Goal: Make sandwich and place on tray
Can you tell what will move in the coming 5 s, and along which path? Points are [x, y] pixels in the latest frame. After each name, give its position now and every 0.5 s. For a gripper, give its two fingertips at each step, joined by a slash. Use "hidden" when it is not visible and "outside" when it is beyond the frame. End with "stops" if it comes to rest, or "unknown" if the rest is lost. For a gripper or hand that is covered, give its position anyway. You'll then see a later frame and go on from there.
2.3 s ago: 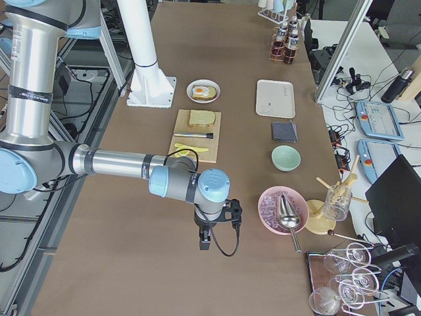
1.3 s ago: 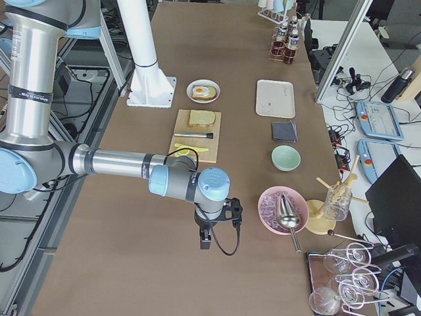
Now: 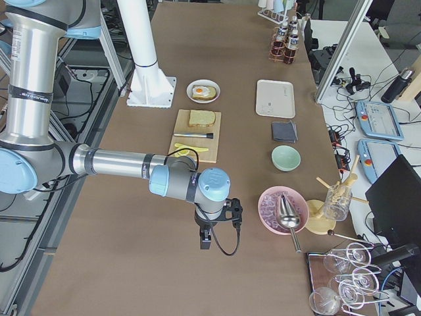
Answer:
robot's left gripper: outside outside outside outside outside/[237, 2] [241, 6]/[237, 9] [241, 11]/[237, 14] stops
robot's right gripper: [203, 220]/[203, 244] [209, 214]/[211, 238] [214, 209]/[218, 233] [217, 196]/[221, 219] [219, 173]/[221, 196] [223, 163]/[225, 183] [220, 136]/[220, 153] [209, 118]/[208, 132] [202, 115]/[201, 126] [201, 118]/[200, 127] [201, 120]/[200, 128]

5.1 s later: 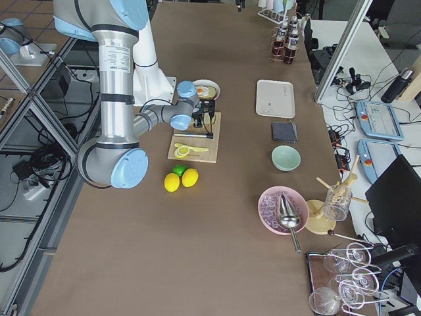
plain bread slice: [202, 118] [204, 116] [207, 114] [209, 111] [206, 99] [202, 87] stops
robot's right gripper: [201, 120]/[200, 128] [201, 122]/[201, 123] [201, 118]/[201, 118] [209, 112]/[209, 112] [211, 99]/[211, 99] [202, 87]/[202, 88] [196, 83]/[196, 84] [198, 84]/[198, 85] [202, 85]/[202, 86] [202, 87]/[202, 87] [201, 89]/[201, 90]

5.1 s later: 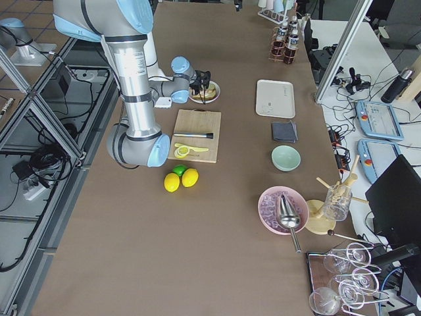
robot's left gripper: [239, 12]/[236, 14] [239, 12]/[236, 14] [239, 12]/[236, 14] [238, 11]/[235, 13] [235, 16]/[233, 18] [231, 34]/[229, 36] [225, 49]/[224, 52] [217, 62]/[215, 66] [215, 66]/[213, 71] [209, 73]/[207, 78] [206, 79]/[204, 83]
robot's right gripper: [201, 90]/[200, 90] [200, 91]/[200, 92] [200, 89]/[199, 96] [209, 87]/[207, 101] [221, 96]/[218, 109] [229, 113]/[227, 127] [225, 143]/[226, 159] [218, 184]/[221, 204] [217, 204]/[219, 226] stops

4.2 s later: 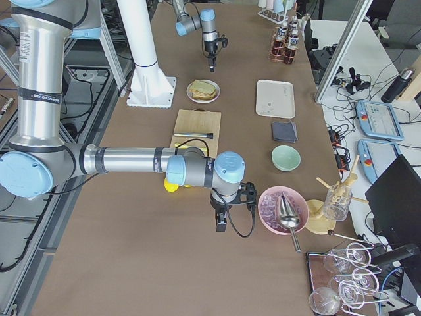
plain bread slice: [203, 88] [203, 88] [203, 88] [203, 88] [203, 88] [203, 88] [209, 84] [216, 81] [226, 79] [245, 84] [264, 89]
round white plate: [203, 91] [203, 91] [203, 91] [203, 91] [203, 91] [203, 91] [210, 88] [218, 84] [229, 82] [247, 87] [266, 91]
bread slice with fried egg: [204, 92] [204, 92] [204, 92] [204, 92] [204, 92] [204, 92] [211, 89] [218, 85] [228, 83] [247, 88] [265, 93]
robot's left gripper: [214, 68]/[212, 73] [208, 75]/[205, 80] [206, 79]/[203, 83] [204, 81]/[202, 84] [202, 82]/[200, 85] [200, 83]/[200, 85] [202, 83]/[202, 83] [210, 77]/[210, 78] [230, 73]/[230, 73] [251, 77]/[251, 77] [267, 83]/[268, 84]

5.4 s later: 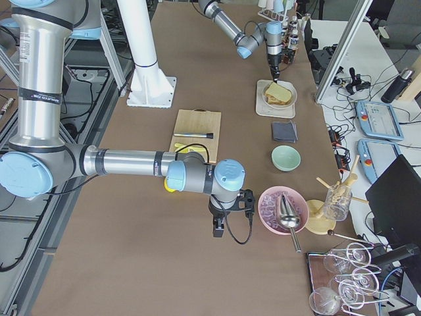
robot's left gripper: [272, 86]/[273, 86] [272, 85]/[274, 87] [271, 76]/[274, 81] [254, 59]/[256, 63] [239, 29]/[238, 34] [238, 5]/[234, 10] outside/[227, 2] outside/[222, 4] [229, 0]/[226, 4] outside outside

